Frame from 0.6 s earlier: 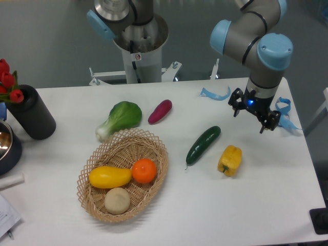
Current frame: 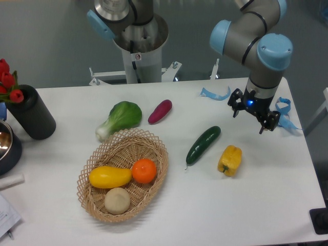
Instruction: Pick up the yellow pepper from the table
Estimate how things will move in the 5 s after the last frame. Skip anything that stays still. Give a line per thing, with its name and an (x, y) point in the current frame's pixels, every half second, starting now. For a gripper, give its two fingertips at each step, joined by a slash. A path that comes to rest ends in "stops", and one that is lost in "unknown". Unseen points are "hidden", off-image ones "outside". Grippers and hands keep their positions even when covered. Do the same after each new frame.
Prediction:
yellow bell pepper: (230, 160) (230, 160) (230, 160) (230, 160) (230, 160) (230, 160) (230, 160) (232, 163) (235, 159) (244, 152) (253, 150)
gripper: (261, 132)/(237, 117) (260, 134)/(236, 119) (253, 140)/(230, 125) (249, 143)/(226, 127) (245, 149)/(222, 134) (248, 159)/(223, 145) (245, 164)/(221, 150) (237, 164)/(230, 160) (239, 159)/(234, 156) (250, 149)/(245, 146) (258, 151)/(254, 149)

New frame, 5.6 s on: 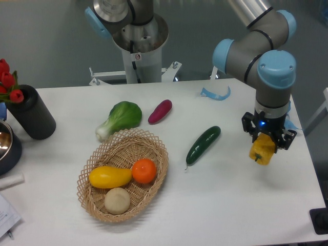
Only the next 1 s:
yellow bell pepper: (263, 149) (271, 148) (271, 148)
gripper: (268, 148)/(263, 146) (277, 147)/(273, 145) (275, 147)/(271, 145)

